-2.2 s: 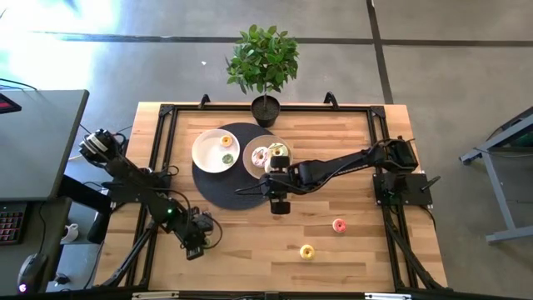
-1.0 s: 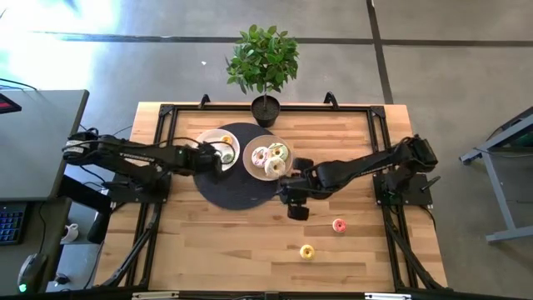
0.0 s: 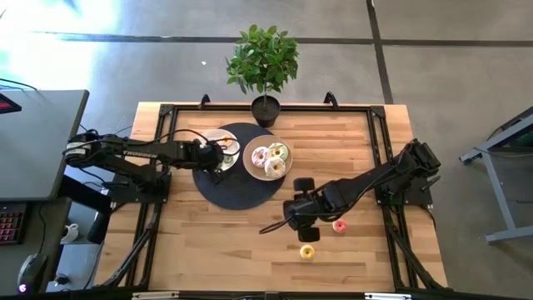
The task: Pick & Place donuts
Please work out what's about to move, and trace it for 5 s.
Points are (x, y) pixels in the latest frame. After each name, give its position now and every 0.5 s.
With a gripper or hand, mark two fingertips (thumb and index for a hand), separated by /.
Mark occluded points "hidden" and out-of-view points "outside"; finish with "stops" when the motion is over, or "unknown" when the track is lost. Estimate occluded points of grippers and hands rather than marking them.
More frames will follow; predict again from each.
small yellow donut: (306, 252) hidden hidden hidden hidden hidden (223, 139) (216, 152) stops
robot's left gripper: (217, 161)/(217, 161) (213, 158)/(217, 163) (223, 152)/(226, 158) (223, 152)/(227, 157) (224, 157)/(227, 162) (211, 149)/(214, 154) (201, 138)/(205, 143) (203, 140)/(207, 145) (202, 141)/(207, 145) (207, 150)/(212, 153) (203, 148)/(208, 150)
robot's right gripper: (295, 214)/(295, 208) (302, 220)/(302, 212) (313, 246)/(314, 238) (309, 252)/(309, 244) (304, 244)/(304, 243) (252, 197)/(252, 196) (225, 138)/(225, 138) (216, 149)/(217, 148) (216, 147)/(218, 143) (216, 149)/(218, 144) (214, 151)/(216, 147)

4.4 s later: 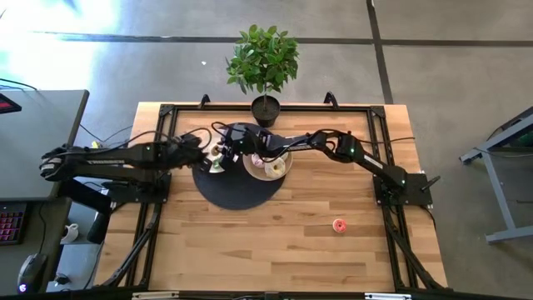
robot's right gripper: (216, 149)/(218, 144) (213, 151)/(215, 146) (215, 152)/(217, 148) (216, 153)/(218, 148) (215, 152)/(217, 148) (216, 152)/(217, 148) (246, 166)/(247, 160) (322, 212)/(322, 205) (346, 225)/(348, 219) (347, 226)/(348, 220) (341, 225)/(342, 219)

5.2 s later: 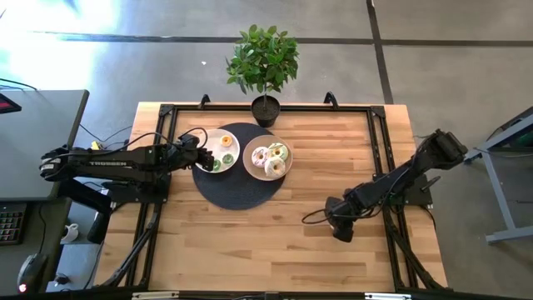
small red donut: hidden (307, 217) (272, 165) (227, 148) (209, 149) (219, 146) stops
robot's left gripper: (208, 149)/(212, 151) (208, 150)/(213, 153) (211, 147)/(216, 150) (216, 140)/(220, 144) (200, 145)/(205, 147) (200, 145)/(205, 147) (199, 138)/(203, 141) (192, 136)/(195, 141) (206, 145)/(208, 151) (209, 151)/(211, 156) (209, 151)/(211, 157)
robot's right gripper: (339, 224)/(341, 219) (326, 222)/(326, 221) (277, 159)/(277, 159) (230, 148)/(230, 148) (213, 148)/(213, 147) (218, 146)/(221, 141) (249, 139)/(249, 132) (302, 154)/(302, 147) (330, 165)/(330, 157) (333, 172)/(332, 165) (334, 165)/(335, 158)

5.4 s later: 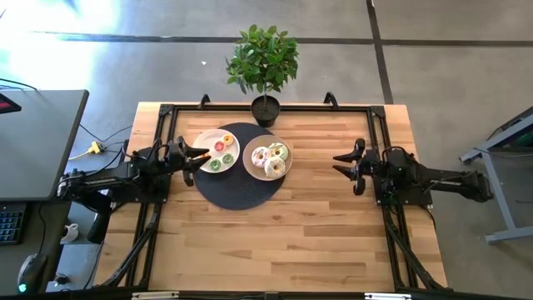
gloved hand: outside outside outside outside outside outside outside (2, 264)/(16, 259) (17, 258)/(30, 252) stops

